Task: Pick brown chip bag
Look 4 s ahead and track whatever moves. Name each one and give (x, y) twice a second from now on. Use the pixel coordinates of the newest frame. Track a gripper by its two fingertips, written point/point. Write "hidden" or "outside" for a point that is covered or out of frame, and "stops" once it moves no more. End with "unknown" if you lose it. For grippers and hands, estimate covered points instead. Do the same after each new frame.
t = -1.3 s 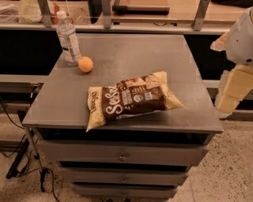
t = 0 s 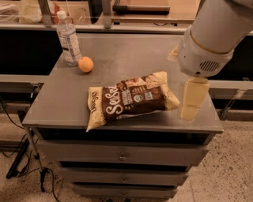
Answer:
brown chip bag: (131, 99) (131, 99) (131, 99) (131, 99) (131, 99) (131, 97) (133, 94) (135, 84) (139, 67)
robot gripper: (186, 119)/(170, 58) (168, 118)/(156, 60) (157, 118)/(149, 66) (152, 116)/(147, 75) (151, 111)/(148, 83) (151, 106)/(149, 89) (153, 99)/(152, 87) (156, 87)/(155, 78) (160, 69)/(159, 61)

